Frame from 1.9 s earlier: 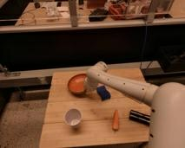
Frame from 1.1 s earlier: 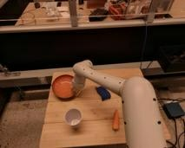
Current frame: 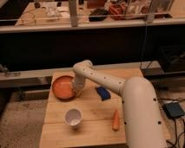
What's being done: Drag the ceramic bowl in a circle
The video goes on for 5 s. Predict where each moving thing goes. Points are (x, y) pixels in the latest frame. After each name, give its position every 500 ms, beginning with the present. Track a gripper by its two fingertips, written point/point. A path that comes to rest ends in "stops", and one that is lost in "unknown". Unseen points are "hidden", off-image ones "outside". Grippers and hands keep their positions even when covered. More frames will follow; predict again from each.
orange ceramic bowl: (64, 88) (61, 91) (60, 96) (71, 97) (79, 94) (80, 90) (72, 87) (60, 95) (58, 102) (72, 102) (85, 96)
robot's right gripper: (74, 97)/(73, 96) (73, 98)/(72, 97) (72, 99)/(71, 99) (82, 103)/(81, 103) (94, 98)/(93, 98) (93, 93)/(92, 93) (83, 91)/(82, 90) (70, 99)/(69, 99) (70, 104)/(69, 104) (85, 106)/(84, 106) (100, 103)/(99, 102)

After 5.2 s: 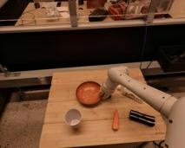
orange ceramic bowl: (89, 93) (79, 86) (64, 85) (56, 93) (62, 99) (73, 99) (77, 93) (68, 87) (60, 91) (61, 97) (61, 98)
robot's right gripper: (100, 99)/(99, 99) (91, 91)/(90, 90) (75, 89)/(74, 89) (67, 96)/(66, 96) (75, 103)/(74, 103) (89, 104)/(88, 104) (89, 95)/(89, 95) (80, 90)/(79, 89) (68, 97)/(67, 97) (71, 103)/(70, 103) (73, 102)/(72, 102)

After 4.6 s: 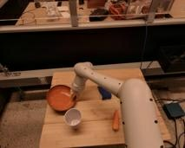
robot's right gripper: (73, 102)/(72, 102) (73, 102)/(72, 102) (73, 102)/(72, 102) (76, 103)/(69, 103) (77, 103)/(67, 103) (73, 102)/(71, 102) stops

